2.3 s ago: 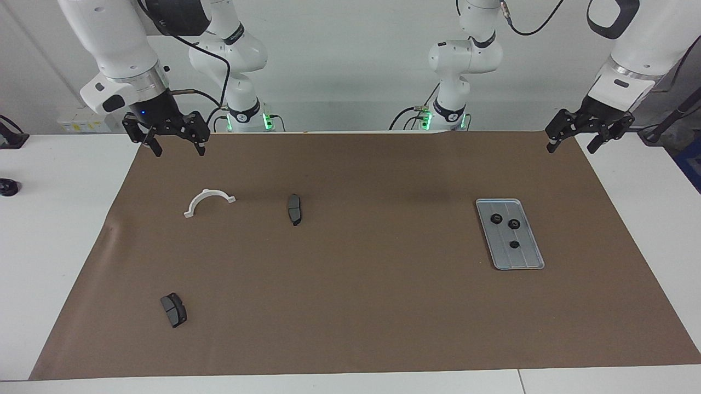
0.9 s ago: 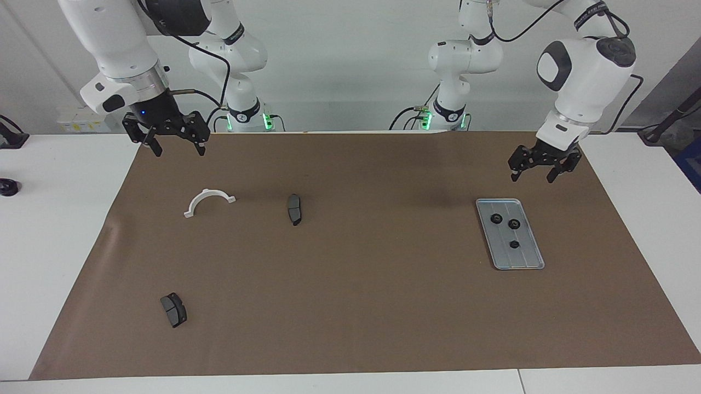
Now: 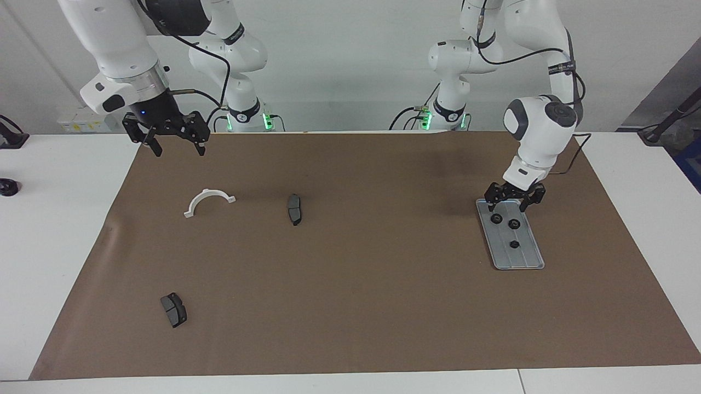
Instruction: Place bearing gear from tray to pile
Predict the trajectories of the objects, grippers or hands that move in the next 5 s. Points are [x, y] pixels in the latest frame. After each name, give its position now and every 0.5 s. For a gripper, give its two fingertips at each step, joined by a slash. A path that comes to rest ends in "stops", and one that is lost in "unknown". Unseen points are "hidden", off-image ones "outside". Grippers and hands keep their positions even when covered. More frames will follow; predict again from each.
black bearing gear: [496, 219] [496, 219] [496, 219] [496, 219] [496, 219] [498, 217] [482, 213] [410, 223] [363, 231] [346, 235] [344, 236]
robot's left gripper: [492, 210]/[521, 210] [486, 217]/[508, 217] [485, 218]/[507, 218] [486, 218]/[507, 218] [485, 219]/[505, 219] [493, 220]/[503, 220] [478, 215]/[489, 216] [397, 223]/[409, 223] [354, 236]/[365, 237] [337, 235]/[348, 236] [331, 234]/[360, 238]
robot's right gripper: [161, 153]/[201, 153] [161, 153]/[201, 153] [161, 153]/[201, 153] [161, 153]/[201, 153] [161, 153]/[201, 153] [160, 153]/[200, 153] [160, 153]/[200, 153] [159, 153]/[199, 153] [158, 154]/[198, 153] [165, 155]/[205, 153] [196, 168]/[233, 165]

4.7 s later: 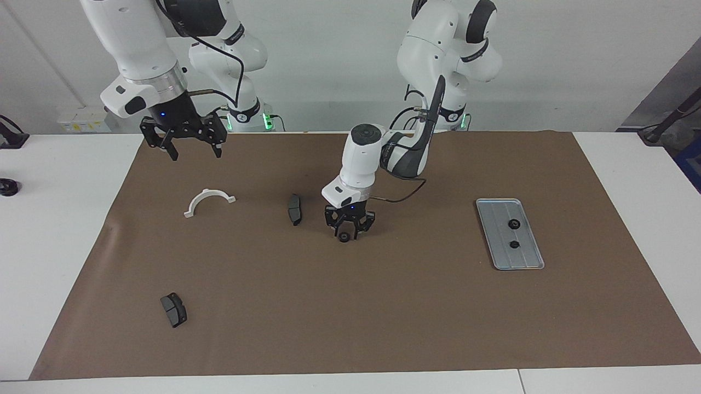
black bearing gear: [344, 236] [344, 236] [344, 236] [344, 236] [344, 236] [344, 236] [344, 236] [344, 237] [342, 237] [325, 249] [273, 263]
black bearing gear: [514, 223] [514, 223] [514, 223] [514, 223] [514, 223] [514, 223] [513, 223] [511, 223] [504, 223] [449, 232] [384, 235]
robot's left gripper: [336, 236]/[352, 238] [343, 234]/[374, 236] [411, 220]/[443, 219] [481, 219]/[512, 217] [517, 221]/[546, 219] [505, 221]/[526, 220] [504, 225]/[523, 224] [510, 227]/[520, 227] [506, 225]/[517, 226] [445, 231]/[457, 232] [374, 241]/[385, 242]
robot's right gripper: [177, 157]/[217, 155] [213, 179]/[246, 177] [282, 202]/[310, 202] [324, 221]/[348, 221] [333, 244]/[355, 243] [332, 245]/[353, 244] [333, 240]/[353, 239] [334, 239]/[351, 239] [337, 240]/[348, 239] [327, 249]/[338, 248] [268, 268]/[280, 267]

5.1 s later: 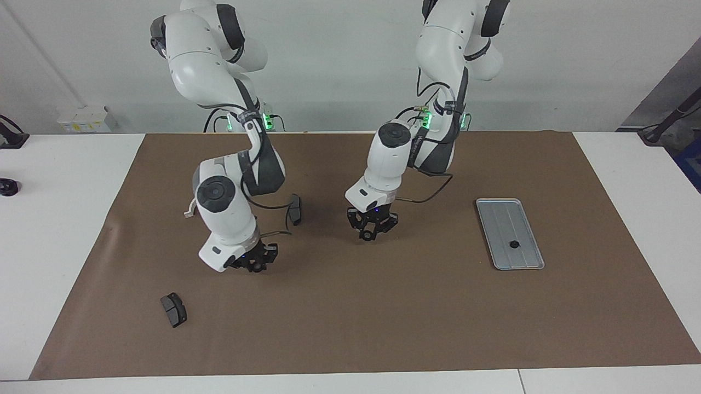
black bearing gear: [255, 267] [212, 264] [205, 258] stops
black bearing gear: [367, 235] [350, 235] [348, 239] [348, 239] [348, 239] [348, 239] [348, 239] [348, 239] [347, 239] [336, 244] [300, 256]
small black bearing gear: [514, 244] [514, 244] [514, 244] [514, 244] [514, 244] [514, 244] [514, 244] [513, 244] [518, 242] [508, 240] [447, 232]
robot's left gripper: [360, 237]/[371, 238] [341, 236]/[353, 238] [339, 233]/[369, 238] [407, 233]/[437, 232] [487, 243]/[517, 240] [510, 249]/[538, 246] [506, 247]/[525, 245] [512, 246]/[519, 245] [515, 244]/[522, 244] [513, 241]/[521, 240] [450, 236]/[458, 236]
robot's right gripper: [250, 269]/[262, 267] [205, 267]/[217, 265] [200, 259]/[212, 258] [196, 259]/[223, 255] [262, 251]/[288, 249] [323, 238]/[346, 237] [339, 239]/[361, 238] [339, 239]/[357, 239] [342, 240]/[353, 239] [339, 242]/[350, 241] [292, 258]/[304, 257]

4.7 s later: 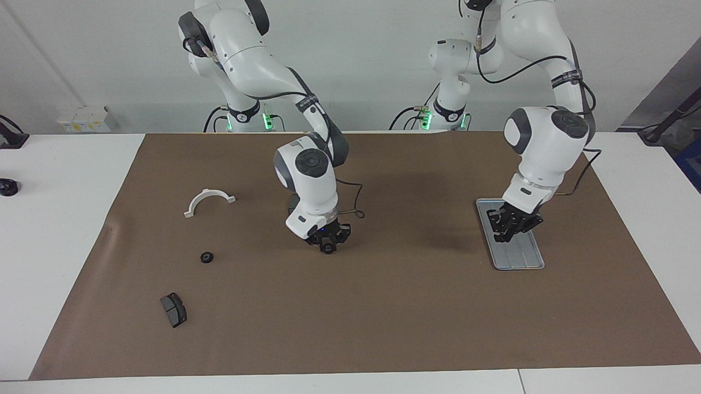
black bearing gear: [328, 248] [277, 262] [231, 272] [220, 273] stops
small black bearing gear: [502, 239] [403, 228] [355, 228] [340, 230] [337, 231] [337, 231] [337, 231] [337, 231] [337, 231] [338, 233] [317, 243]
robot's left gripper: [497, 240]/[506, 240] [396, 230]/[404, 230] [348, 230]/[355, 231] [334, 228]/[344, 229] [332, 226]/[362, 229] [393, 208]/[426, 208] [470, 184]/[506, 185] [527, 156]/[568, 157] [550, 150]/[589, 150] [544, 148]/[581, 148] [546, 148]/[583, 148]
robot's right gripper: [322, 249]/[333, 249] [272, 263]/[284, 262] [224, 273]/[237, 270] [214, 274]/[227, 271] [208, 276]/[234, 269] [241, 271]/[266, 266] [308, 250]/[330, 248] [327, 241]/[349, 240] [330, 237]/[347, 236] stops

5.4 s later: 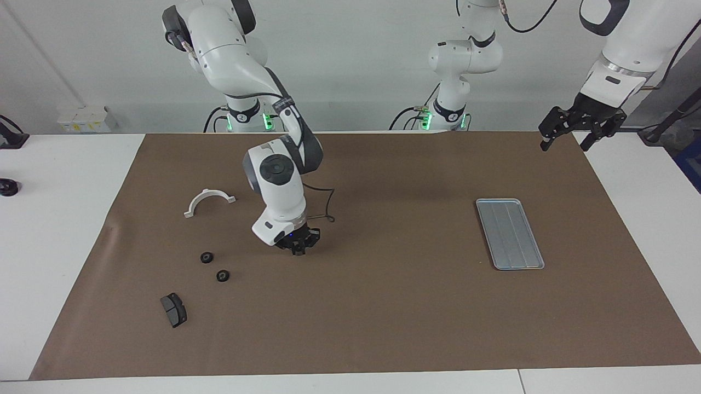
small black bearing gear: [298, 252] [264, 249] [233, 247] stops
robot's right gripper: [296, 252]/[304, 252] [252, 254]/[260, 253] [230, 249]/[238, 247] [221, 246]/[244, 243] [211, 235]/[242, 231] [184, 190]/[221, 187] [169, 163]/[210, 163] [157, 163]/[195, 164] [154, 156]/[193, 157] stops

